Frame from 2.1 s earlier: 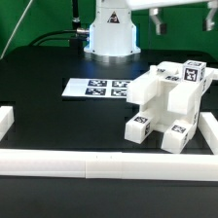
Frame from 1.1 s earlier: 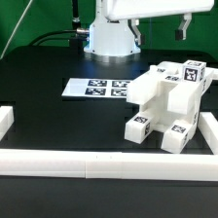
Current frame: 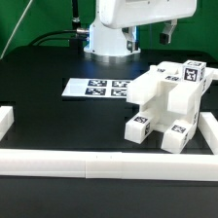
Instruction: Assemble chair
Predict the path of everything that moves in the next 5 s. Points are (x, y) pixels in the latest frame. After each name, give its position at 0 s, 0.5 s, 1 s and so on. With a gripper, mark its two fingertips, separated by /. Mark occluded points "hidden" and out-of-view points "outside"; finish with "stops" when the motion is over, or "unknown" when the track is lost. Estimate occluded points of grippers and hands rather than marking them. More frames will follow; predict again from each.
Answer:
white toy chair with marker tags: (173, 102) (173, 102) (173, 102) (173, 102) (173, 102) (173, 102) (175, 103) (179, 106) (183, 109) stops
gripper: (135, 50)/(161, 45) (132, 54)/(155, 47) (128, 61)/(150, 54) (128, 64)/(149, 57) (135, 78)/(155, 70) (139, 77)/(160, 70) (139, 79)/(161, 72) (135, 80)/(159, 73) (137, 84)/(162, 77) (136, 84)/(161, 77) (139, 84)/(163, 76)

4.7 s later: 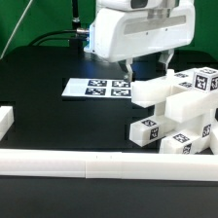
gripper: (133, 81)/(158, 73) (139, 84)/(162, 76) (149, 84)/(172, 77) (156, 94)/(177, 86) (152, 102)/(173, 94) (152, 103)/(173, 96) (154, 95)/(176, 88) (150, 96)/(174, 89) (146, 93)/(178, 91) (145, 95)/(177, 95) (142, 100)/(174, 100)

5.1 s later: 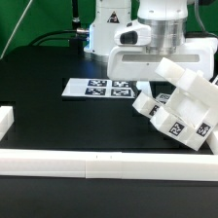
white cube nut with marker tags: (163, 101) (157, 100) (159, 78) (161, 56) (164, 40) (163, 32) (163, 31) (156, 43) (160, 46) (172, 48) (163, 54)
gripper: (141, 100)/(173, 100) (150, 100)/(163, 100) (150, 97)/(164, 97) (153, 64)/(168, 63) (158, 35)/(173, 34) (154, 33)/(170, 31) (155, 28)/(172, 27) (150, 43)/(166, 41) (156, 43)/(172, 42) (174, 42)/(190, 41) (168, 49)/(184, 47)

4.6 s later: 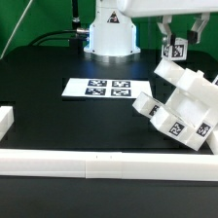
white toy chair with marker tags: (185, 104) (182, 106) (179, 108) (175, 109) stops
white cube nut with marker tags: (175, 49) (160, 55) (146, 60) (135, 67) (129, 68) (145, 54) (166, 48) (173, 52) (171, 57) (169, 60) (169, 60)
gripper: (172, 47)/(188, 45) (166, 49)/(182, 48) (144, 56)/(159, 55) (133, 63)/(149, 62) (126, 63)/(142, 61) (141, 51)/(158, 49) (167, 43)/(184, 42) (170, 50)/(186, 49) (166, 57)/(181, 55) stops

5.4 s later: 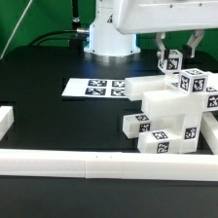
white cube nut with marker tags: (170, 61) (170, 63) (169, 64) (168, 66) stops
gripper: (167, 59)/(183, 58) (167, 61)/(182, 59) (165, 64)/(181, 63) (151, 61)/(188, 58) (148, 59)/(187, 56) (148, 61)/(187, 57) (148, 68)/(185, 66) (158, 70)/(173, 69) (159, 69)/(174, 69) (161, 68)/(177, 70) (163, 69)/(178, 71)

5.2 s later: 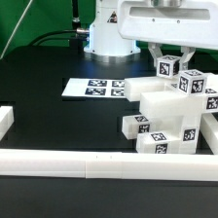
gripper: (164, 69)/(177, 72) (165, 69)/(177, 72) (156, 68)/(189, 73) (153, 70)/(193, 70) (153, 74)/(191, 69) (152, 76)/(184, 69) (161, 74)/(175, 71) (161, 73)/(176, 72) (161, 73)/(177, 73) (159, 73)/(175, 73) (162, 72)/(175, 74)

